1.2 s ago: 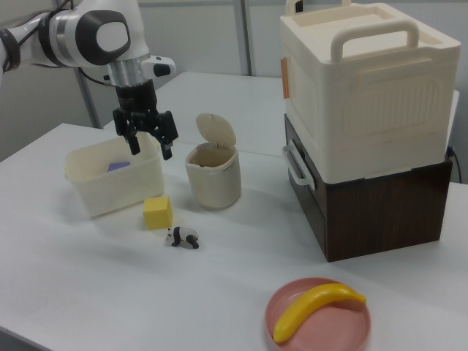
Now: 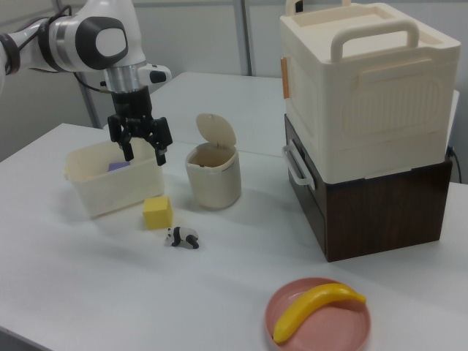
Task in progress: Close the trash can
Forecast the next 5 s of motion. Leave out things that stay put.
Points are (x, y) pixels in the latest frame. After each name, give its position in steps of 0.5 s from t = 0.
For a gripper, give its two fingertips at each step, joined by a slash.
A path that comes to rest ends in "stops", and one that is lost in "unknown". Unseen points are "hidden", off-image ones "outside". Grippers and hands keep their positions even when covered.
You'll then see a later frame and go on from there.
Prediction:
gripper: (162, 163)/(132, 159) (161, 163)/(134, 161) (150, 149)/(145, 149) (172, 119)/(172, 119) (208, 99)/(208, 99) (227, 105)/(226, 105) (217, 137)/(217, 137) (207, 158)/(206, 158) (205, 161)/(205, 161) (189, 148)/(188, 148) (187, 147)/(187, 147)

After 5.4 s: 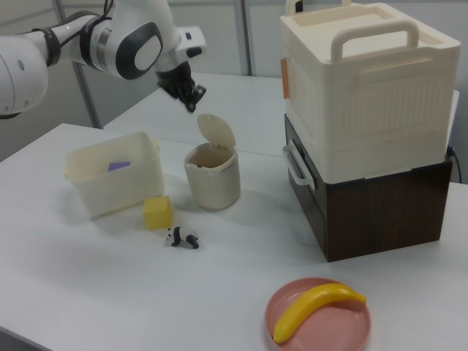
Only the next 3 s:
gripper: (192, 111)/(192, 111) (215, 94)/(215, 94) (217, 121)/(217, 121) (209, 142)/(209, 142) (201, 154)/(201, 154) (193, 157)/(191, 156) (167, 150)/(140, 144)

